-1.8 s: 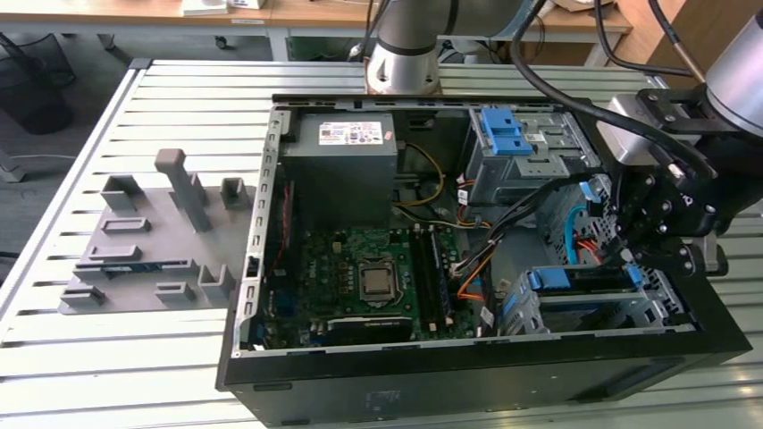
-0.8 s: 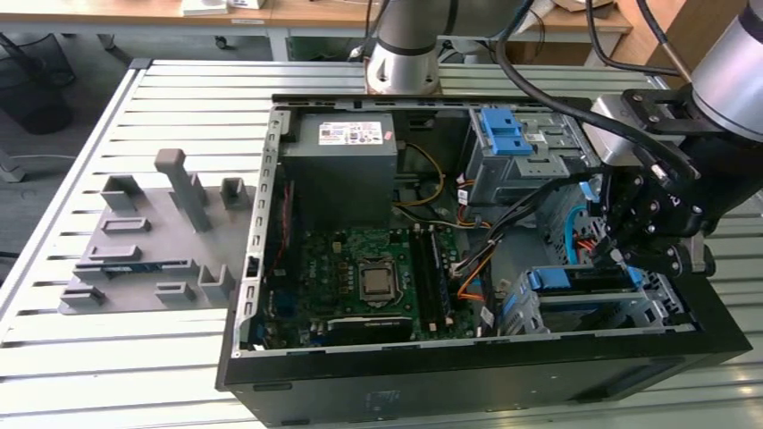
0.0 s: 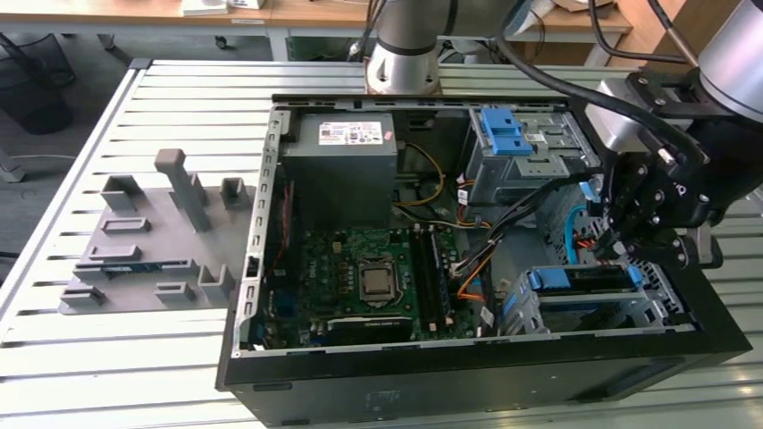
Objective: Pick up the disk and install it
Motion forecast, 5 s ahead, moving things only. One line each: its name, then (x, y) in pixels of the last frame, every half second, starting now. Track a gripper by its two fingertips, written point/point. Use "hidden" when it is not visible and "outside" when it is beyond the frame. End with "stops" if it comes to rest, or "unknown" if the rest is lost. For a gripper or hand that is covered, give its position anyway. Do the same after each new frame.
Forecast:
gripper: (604, 255)/(604, 255) (604, 252)/(604, 253) (593, 252)/(593, 253) (596, 247)/(597, 248) (602, 240)/(602, 241) (601, 233)/(601, 233) (598, 226)/(598, 227) (600, 219)/(600, 220) (599, 211)/(599, 212) (595, 204)/(596, 205) (595, 204)/(595, 204)

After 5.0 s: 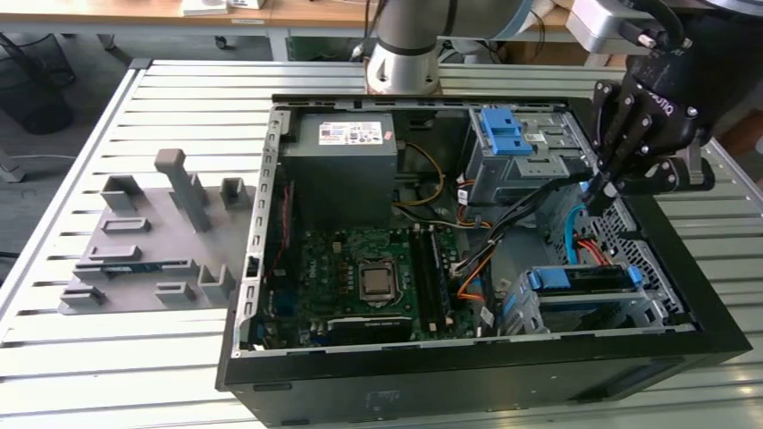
gripper: (595, 204)/(595, 204) (592, 202)/(593, 206) (587, 200)/(593, 211) (584, 201)/(590, 213) (583, 202)/(588, 213) (583, 201)/(589, 212) (583, 197)/(589, 208) (582, 194)/(588, 205) (582, 190)/(588, 201) (583, 191)/(589, 202) (583, 196)/(589, 207)

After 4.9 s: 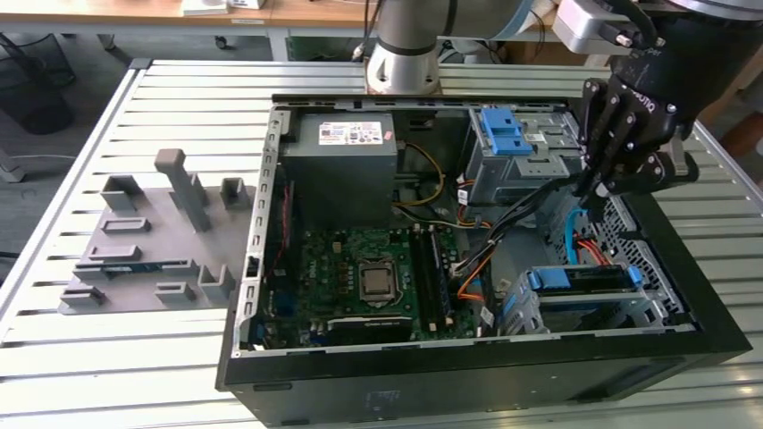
gripper: (583, 195)/(589, 206) (585, 199)/(591, 210) (586, 199)/(592, 210) (586, 201)/(592, 212) (585, 207)/(592, 217) (589, 214)/(596, 225) (590, 222)/(597, 232) (587, 228)/(592, 235) (583, 224)/(586, 228) (579, 221)/(581, 226) (580, 234)/(582, 239)

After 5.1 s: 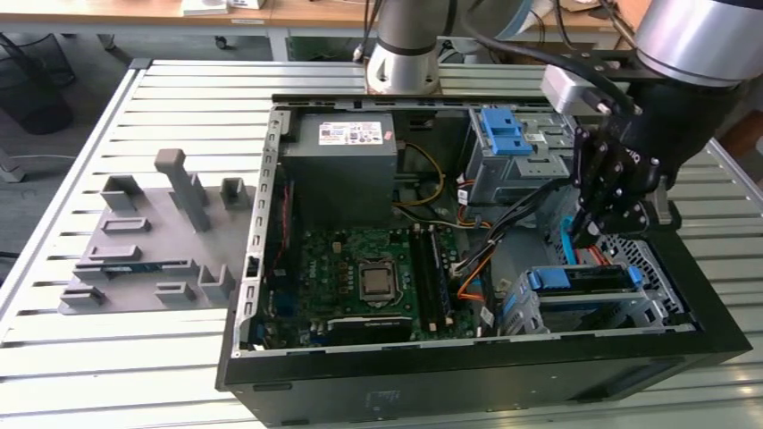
gripper: (580, 236)/(582, 241) (576, 232)/(578, 237) (578, 242)/(580, 247) (578, 248)/(580, 253) (580, 250)/(582, 255) (581, 254)/(583, 260) (582, 257)/(584, 262) stops

